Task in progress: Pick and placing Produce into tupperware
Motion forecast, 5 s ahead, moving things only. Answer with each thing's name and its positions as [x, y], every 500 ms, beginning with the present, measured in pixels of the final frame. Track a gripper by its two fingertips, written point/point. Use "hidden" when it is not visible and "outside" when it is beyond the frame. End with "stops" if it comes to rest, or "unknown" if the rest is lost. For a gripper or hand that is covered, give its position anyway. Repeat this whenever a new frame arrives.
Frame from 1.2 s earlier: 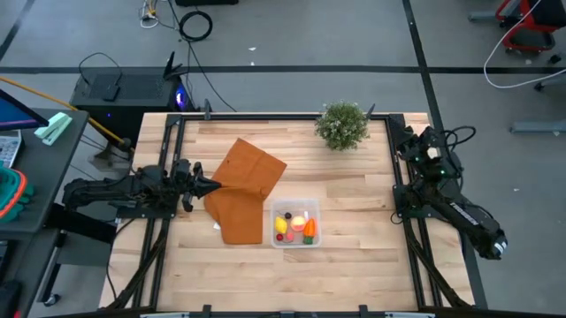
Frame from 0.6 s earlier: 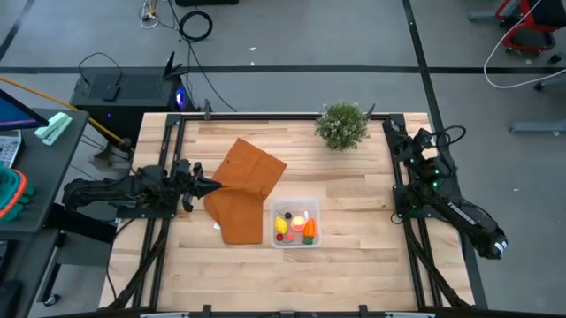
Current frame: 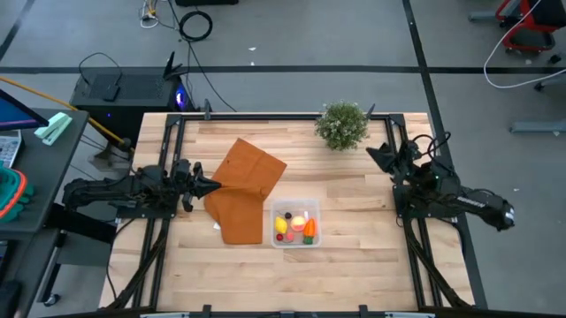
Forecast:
robot's right gripper: [367, 147]/[367, 147] [365, 175]/[365, 175] [361, 180]/[361, 180] [356, 188]/[356, 188] [354, 183]/[354, 183] [352, 185]/[352, 185] stops

